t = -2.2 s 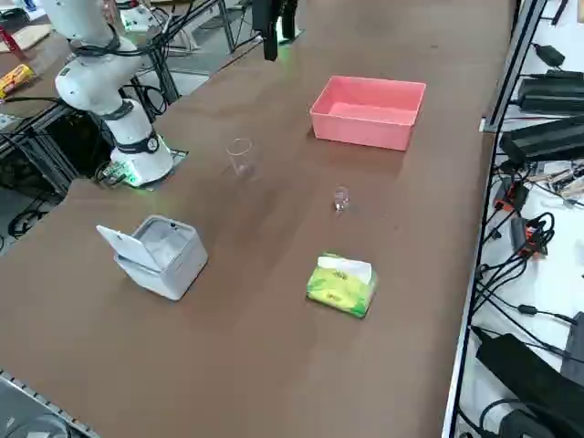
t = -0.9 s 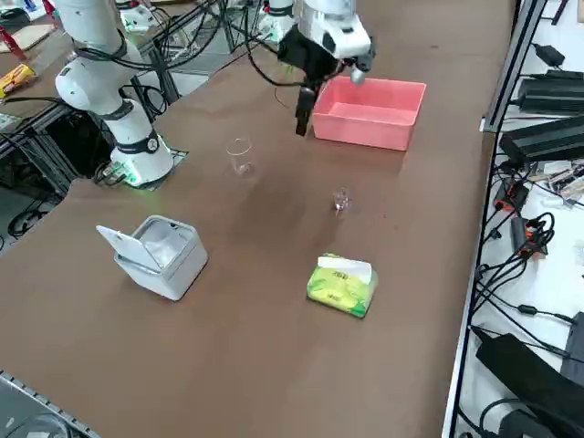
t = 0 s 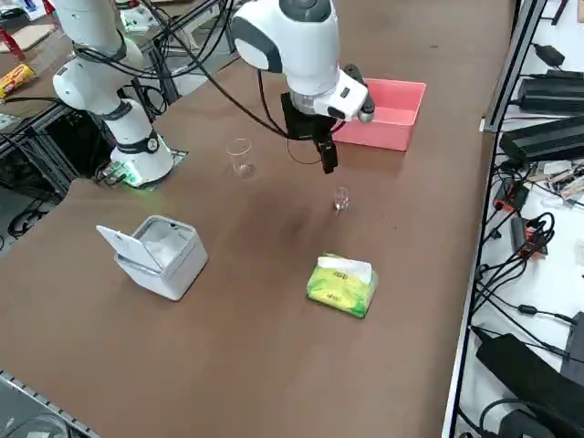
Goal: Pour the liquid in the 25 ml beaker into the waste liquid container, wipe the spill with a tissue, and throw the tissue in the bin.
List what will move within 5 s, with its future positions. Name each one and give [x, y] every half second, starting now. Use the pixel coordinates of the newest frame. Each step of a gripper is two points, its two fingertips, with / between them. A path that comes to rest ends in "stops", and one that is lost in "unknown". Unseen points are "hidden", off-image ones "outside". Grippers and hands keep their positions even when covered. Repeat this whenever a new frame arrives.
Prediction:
gripper: [328, 171]/[317, 141] [342, 164]/[319, 138] [346, 173]/[317, 154] [343, 182]/[313, 167] [340, 189]/[309, 177] [343, 198]/[313, 187] [347, 203]/[317, 194] [353, 207]/[323, 199] [356, 204]/[326, 196] stops

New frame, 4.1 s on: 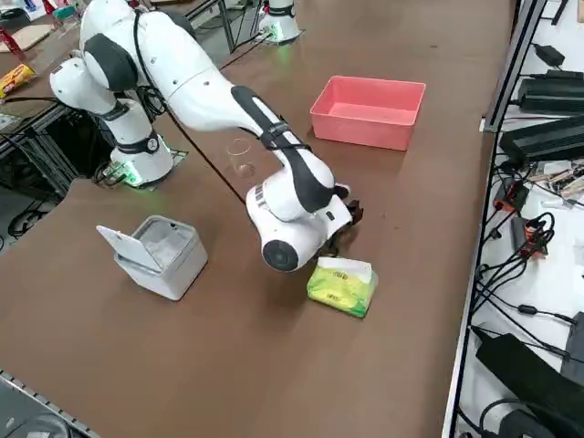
gripper: [356, 204]/[326, 197] [356, 204]/[326, 197] [356, 201]/[326, 195] [355, 202]/[326, 196] [352, 200]/[331, 195] [350, 196]/[335, 194] [356, 193]/[341, 190] [371, 175]/[355, 173] [386, 155]/[370, 153] [392, 141]/[376, 138] [398, 122]/[383, 119]

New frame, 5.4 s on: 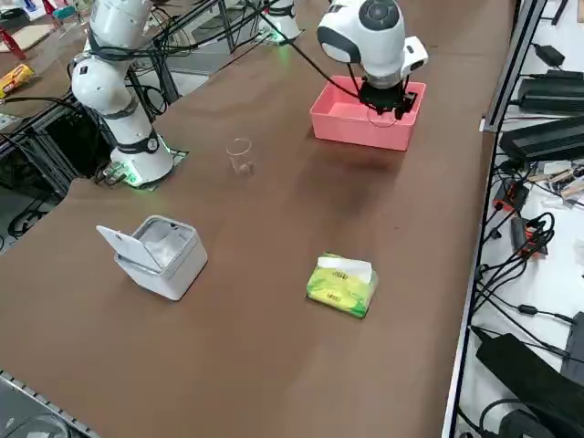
small glass beaker: hidden hidden [383, 95] [382, 94] [380, 92] [378, 93] [378, 101] [379, 110] [378, 105] [378, 100] [378, 98]
gripper: [398, 117]/[383, 113] [393, 112]/[379, 108] [393, 104]/[380, 100] [387, 100]/[374, 97] [386, 96]/[373, 94] [387, 102]/[373, 100] [387, 116]/[373, 114] [387, 119]/[373, 117] [387, 111]/[372, 109] [387, 107]/[372, 106] [387, 105]/[372, 105]

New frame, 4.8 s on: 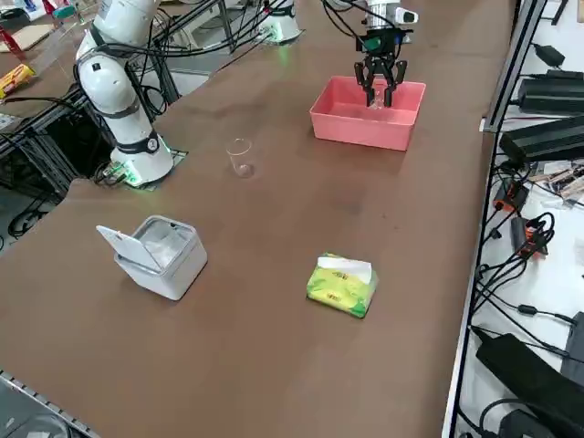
small glass beaker: [378, 98] [377, 98] [377, 99] [377, 100] [378, 102] [378, 102] [378, 103] [381, 107] [382, 114] [380, 124] [379, 131]
gripper: [387, 106]/[373, 106] [387, 104]/[372, 104] [386, 107]/[371, 107] [387, 107]/[372, 108] [388, 107]/[373, 109] [388, 109]/[373, 110] [388, 109]/[373, 111] [388, 112]/[373, 112] [393, 124]/[379, 121] [392, 134]/[378, 128] [384, 144]/[370, 135]

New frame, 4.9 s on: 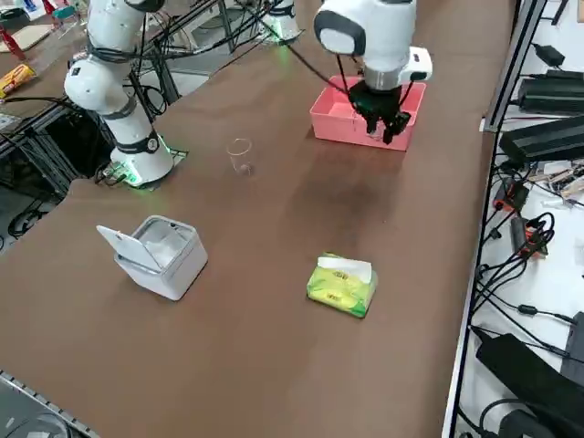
gripper: [386, 141]/[373, 133] [378, 147]/[364, 138] [375, 154]/[361, 146] [365, 175]/[350, 170] [357, 183]/[341, 179] [354, 190]/[338, 186] [351, 194]/[335, 190] [353, 195]/[332, 190] [360, 196]/[329, 190] [360, 204]/[328, 197] [350, 208]/[316, 198]

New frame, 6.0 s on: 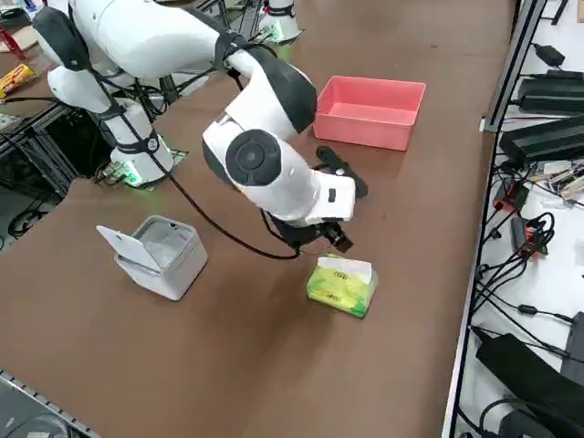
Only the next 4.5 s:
white tissue: [346, 268] [346, 268] [346, 268] [346, 268] [345, 266] [345, 263] [344, 260] [354, 229] [363, 198] [370, 174]
gripper: [344, 243]/[319, 214] [354, 265]/[346, 228] [351, 276]/[355, 239] [345, 284]/[349, 256] [347, 276]/[347, 269] [349, 271]/[349, 271] [345, 261]/[345, 260] [347, 228]/[346, 227] [357, 191]/[357, 190] [378, 140]/[378, 140]

